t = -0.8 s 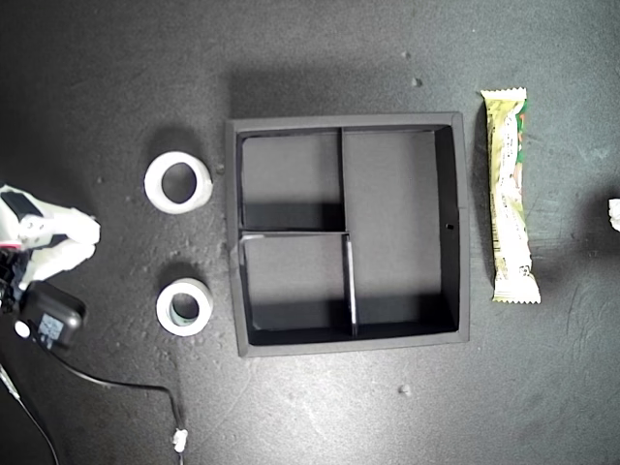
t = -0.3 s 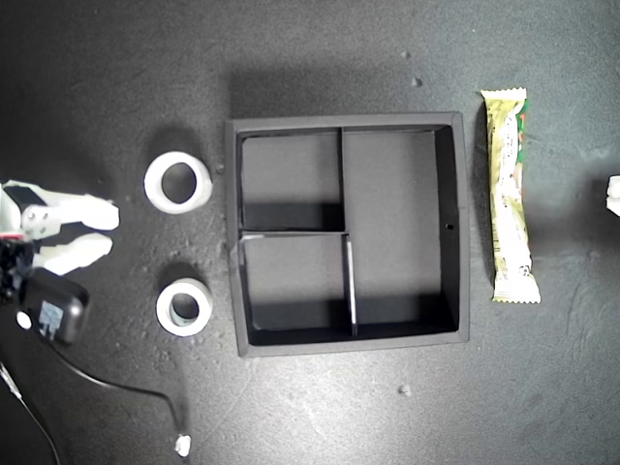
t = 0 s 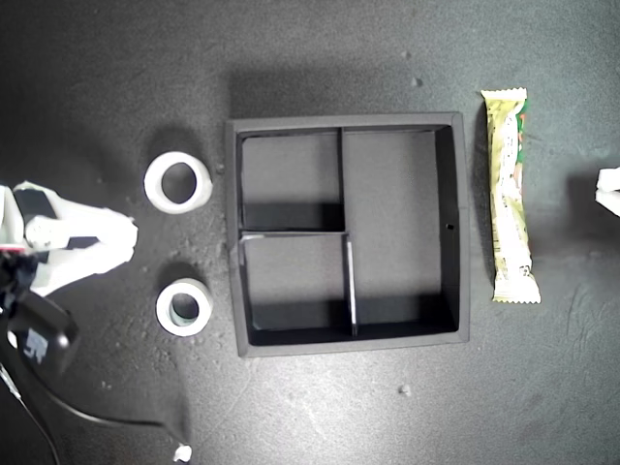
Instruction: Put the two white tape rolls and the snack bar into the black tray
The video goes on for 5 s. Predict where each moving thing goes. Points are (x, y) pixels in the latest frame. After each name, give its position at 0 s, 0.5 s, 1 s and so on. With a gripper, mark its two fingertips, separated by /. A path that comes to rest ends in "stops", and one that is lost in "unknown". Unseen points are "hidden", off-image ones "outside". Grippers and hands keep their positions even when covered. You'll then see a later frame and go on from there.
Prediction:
white tape roll: (178, 182) (178, 182) (174, 178) (169, 173) (165, 169) (213, 178) (262, 187) (311, 197) stops
green wrapped snack bar: (510, 196) (510, 196) (510, 196) (510, 196) (510, 196) (505, 194) (500, 193) (495, 192) (500, 202) (506, 211) (426, 230)
robot's left gripper: (135, 251)/(135, 251) (157, 257)/(163, 243) (165, 223)/(175, 203) (174, 213)/(184, 196) (166, 196)/(167, 193) (254, 201)/(256, 199) (276, 215)/(278, 211) (253, 216)/(266, 197) (171, 334)/(179, 322) (180, 346)/(187, 336) (180, 340)/(187, 330)
robot's right gripper: (599, 198)/(599, 198) (572, 246)/(572, 246) (573, 250)/(573, 249) (572, 242)/(572, 241) (590, 210)/(590, 209) (573, 245)/(569, 222) (534, 240)/(508, 220) (527, 205)/(500, 182) (522, 199)/(519, 196) (518, 212)/(517, 206) (405, 216)/(401, 215)

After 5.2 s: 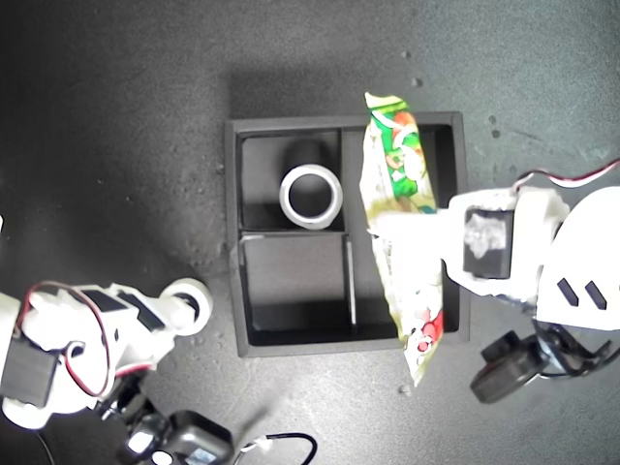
white tape roll: (185, 307) (179, 307) (212, 311) (244, 315) (277, 320) (294, 306) stops
green wrapped snack bar: (402, 233) (396, 202) (387, 206) (378, 209) (369, 212) stops
robot's left gripper: (177, 338)/(184, 328) (173, 335)/(180, 324) (171, 324)/(178, 313) (173, 320)/(175, 317) (269, 338)/(272, 335) (264, 332)/(279, 316) (149, 262)/(150, 261) (121, 245)/(121, 244) (116, 240)/(117, 235) (86, 235)/(88, 228) (86, 235)/(88, 228)
robot's right gripper: (382, 224)/(379, 224) (380, 189)/(377, 188) (395, 172)/(383, 168) (431, 218)/(412, 214) (506, 200)/(505, 199) (525, 211)/(525, 210) outside (611, 221)/(611, 220) (606, 213)/(606, 212) (618, 233)/(618, 233) (618, 233)/(618, 233)

